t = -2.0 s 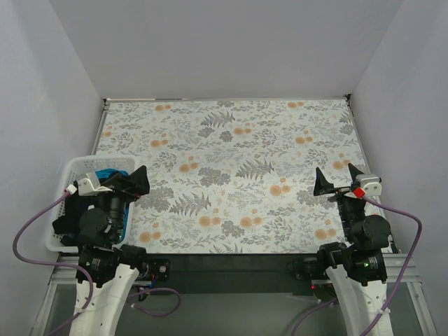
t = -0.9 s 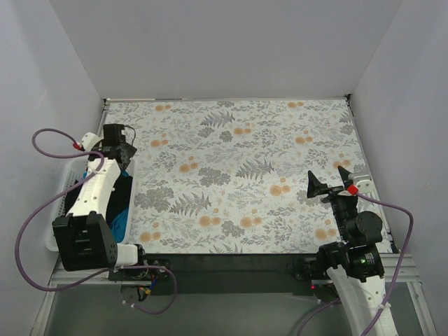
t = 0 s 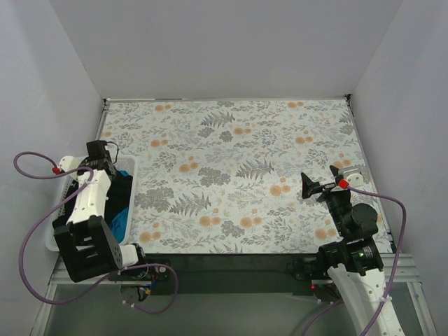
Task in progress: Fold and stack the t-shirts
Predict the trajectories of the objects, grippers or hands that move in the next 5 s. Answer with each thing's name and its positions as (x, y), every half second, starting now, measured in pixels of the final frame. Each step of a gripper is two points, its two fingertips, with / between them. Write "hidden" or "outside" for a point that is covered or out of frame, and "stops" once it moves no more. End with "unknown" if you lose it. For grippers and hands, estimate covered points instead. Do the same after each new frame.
black t-shirt: (91, 207) (175, 196) (259, 185) (311, 178) (311, 178) (311, 178) (294, 176) (267, 178) (265, 178) (266, 173) (266, 172)
robot's left gripper: (94, 191)/(95, 189) (142, 120)/(145, 118) (220, 121)/(243, 122) (203, 165)/(226, 161) (170, 176)/(190, 166) (167, 180)/(187, 172) (166, 179)/(186, 170) (168, 185)/(186, 175) (172, 201)/(191, 191) (174, 202)/(191, 192) (159, 188)/(175, 175)
robot's right gripper: (303, 171)/(328, 165) (302, 171)/(328, 165) (300, 172)/(325, 166) (282, 173)/(302, 170) (242, 182)/(256, 171) (237, 179)/(240, 174) (210, 146)/(210, 146) (211, 174)/(223, 163) (272, 176)/(285, 174) (282, 158)/(294, 159) (210, 172)/(221, 162)

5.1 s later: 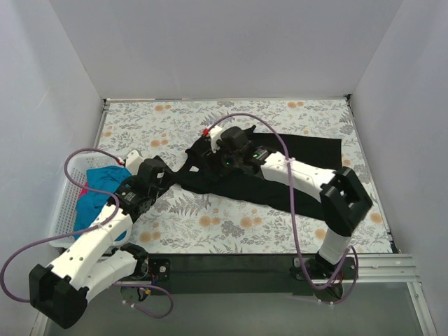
black t-shirt: (266, 172) (271, 172) (252, 160) (211, 140) (238, 176) (238, 174) (236, 174) (236, 182) (236, 182) (238, 181) (242, 177)
robot's left gripper: (157, 187)/(174, 174) (143, 188)/(159, 173) (145, 190)/(161, 175) (153, 181)/(170, 169) (184, 195)/(203, 186) (200, 210)/(212, 206) (181, 171)/(183, 170) (166, 203)/(184, 200) (180, 194)/(201, 188) (189, 203)/(205, 199) (190, 202)/(205, 199)
robot's right gripper: (206, 173)/(216, 163) (182, 193)/(190, 179) (177, 171)/(177, 171) (184, 91)/(184, 91) (299, 144)/(299, 144) (308, 154)/(308, 154) (324, 163)/(324, 163) (307, 170)/(319, 173) (250, 166)/(260, 159) (230, 170)/(235, 165) (273, 129)/(279, 127)

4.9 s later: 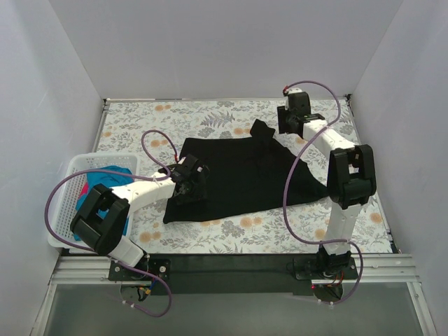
black t-shirt: (242, 177) (242, 177) (241, 178) (236, 184) (234, 185) (234, 184) (236, 175) (246, 161) (246, 160) (245, 160) (247, 164)
robot's left gripper: (190, 202)/(205, 199) (190, 202)/(206, 199) (189, 201)/(204, 198) (186, 202)/(201, 198) (184, 200)/(201, 196) (183, 203)/(200, 199) (185, 197)/(201, 192) (186, 182)/(203, 176) (164, 186)/(184, 177) (157, 198)/(176, 189) (156, 197)/(175, 188)
robot's right gripper: (281, 129)/(292, 127) (289, 153)/(296, 153) (289, 156)/(289, 156) (280, 203)/(282, 203) (274, 184)/(285, 183) (264, 183)/(272, 182) (267, 161)/(275, 163) (296, 144)/(305, 148) (260, 163)/(271, 161) (254, 199)/(264, 194) (265, 197)/(265, 197)

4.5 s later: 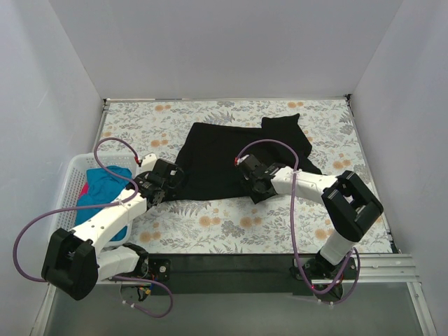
black t-shirt: (245, 160) (247, 164) (249, 169) (251, 172) (255, 168) (253, 169) (253, 169) (253, 169) (252, 170) (246, 174) (243, 177)
robot's left gripper: (157, 198)/(176, 188) (156, 197)/(175, 187) (162, 179)/(179, 171) (187, 166)/(194, 163) (196, 142)/(202, 140) (190, 143)/(204, 137) (183, 151)/(196, 146) (181, 162)/(191, 159) (176, 165)/(179, 165) (148, 189)/(153, 185) (160, 187)/(180, 178)
robot's right gripper: (257, 198)/(264, 194) (267, 197)/(267, 197) (284, 228)/(284, 228) (294, 234)/(294, 234) (301, 232)/(301, 232) (301, 233)/(301, 233) (300, 233)/(300, 233) (298, 233)/(298, 233) (298, 234)/(298, 234) (294, 234)/(299, 233) (278, 210)/(295, 207)

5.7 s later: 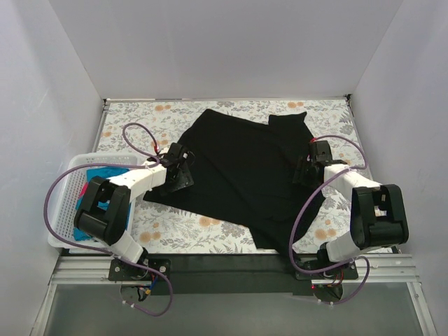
black t-shirt: (243, 177) (244, 154) (244, 146) (244, 146) (244, 146) (244, 147) (245, 149) (246, 149) stops
robot's left gripper: (170, 192)/(187, 186) (174, 178)/(190, 171) (164, 173)/(181, 161) (155, 183)/(170, 176) (155, 184)/(170, 177) (156, 189)/(171, 181) (159, 197)/(175, 188) (156, 195)/(174, 184) (154, 196)/(173, 187) (154, 195)/(173, 186) (158, 196)/(177, 186)
robot's right gripper: (294, 183)/(307, 186) (290, 137)/(302, 140) (292, 142)/(308, 144) (287, 176)/(304, 178) (288, 185)/(305, 187) (285, 190)/(298, 192) (305, 188)/(318, 192) (310, 190)/(324, 195) (300, 177)/(314, 181) (289, 187)/(302, 190) (299, 185)/(311, 190)

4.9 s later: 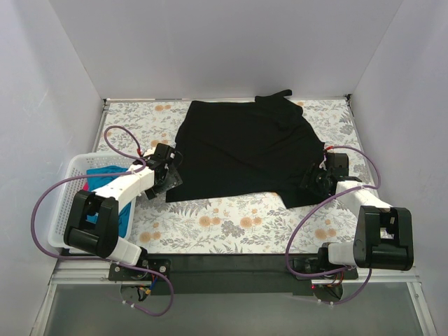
robot's left gripper: (156, 195)/(175, 186) (163, 200)/(179, 192) (165, 201)/(177, 196) (170, 199)/(172, 198) stops
robot's right gripper: (299, 185)/(311, 190) (299, 185)/(311, 190) (299, 186)/(312, 191) (305, 190)/(319, 195) (297, 202)/(308, 204) (275, 212)/(281, 212) (258, 213)/(265, 211) (279, 207)/(279, 207) (252, 210)/(252, 210) (275, 196)/(279, 196) (306, 186)/(309, 187)

